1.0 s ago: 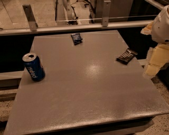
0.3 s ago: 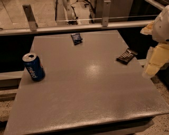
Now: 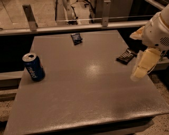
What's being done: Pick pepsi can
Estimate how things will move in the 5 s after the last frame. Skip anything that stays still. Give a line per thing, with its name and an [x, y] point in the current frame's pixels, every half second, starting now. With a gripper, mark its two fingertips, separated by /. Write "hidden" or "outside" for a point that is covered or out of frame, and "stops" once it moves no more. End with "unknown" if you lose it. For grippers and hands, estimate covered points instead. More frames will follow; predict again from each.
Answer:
blue pepsi can: [34, 67] [34, 67] [34, 67] [34, 67] [34, 67] [34, 67] [34, 67] [34, 67] [33, 68] [27, 73] [28, 67]
robot gripper: [134, 79]/[130, 36] [105, 79]/[104, 38] [75, 78]/[78, 36] [73, 78]/[76, 36] [63, 82]/[66, 42] [52, 86]/[55, 48] [41, 85]/[46, 49] [34, 87]/[41, 52] [24, 86]/[32, 57] [20, 81]/[26, 63] [22, 74]/[28, 58]

